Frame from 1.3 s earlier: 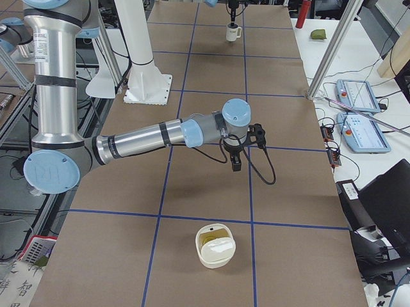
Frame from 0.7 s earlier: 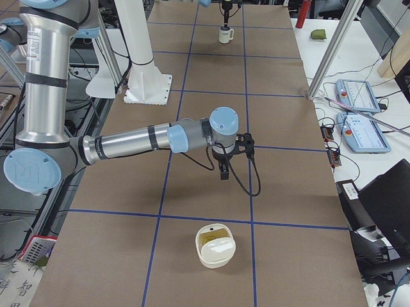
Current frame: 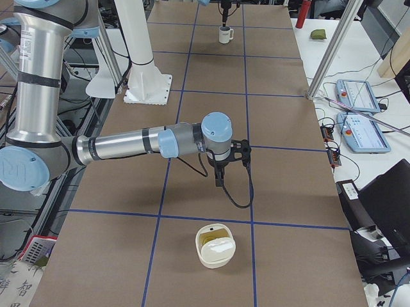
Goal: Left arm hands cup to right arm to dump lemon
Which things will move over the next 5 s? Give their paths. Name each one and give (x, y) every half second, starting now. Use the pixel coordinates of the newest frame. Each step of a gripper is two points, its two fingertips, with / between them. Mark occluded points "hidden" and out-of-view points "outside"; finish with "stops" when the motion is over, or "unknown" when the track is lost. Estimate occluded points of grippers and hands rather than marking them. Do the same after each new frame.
robot's left gripper: (226, 26)/(225, 32) (234, 16)/(231, 21) (236, 6)/(234, 11) (235, 4)/(232, 10) (235, 0)/(232, 6) stops
robot's right gripper: (219, 161)/(220, 183) (221, 172)/(221, 194) (222, 182)/(223, 204) (221, 184)/(222, 207) (222, 185)/(222, 208) (220, 187)/(221, 210) (218, 191)/(219, 214) (217, 192)/(219, 215) (218, 189)/(219, 212) stops

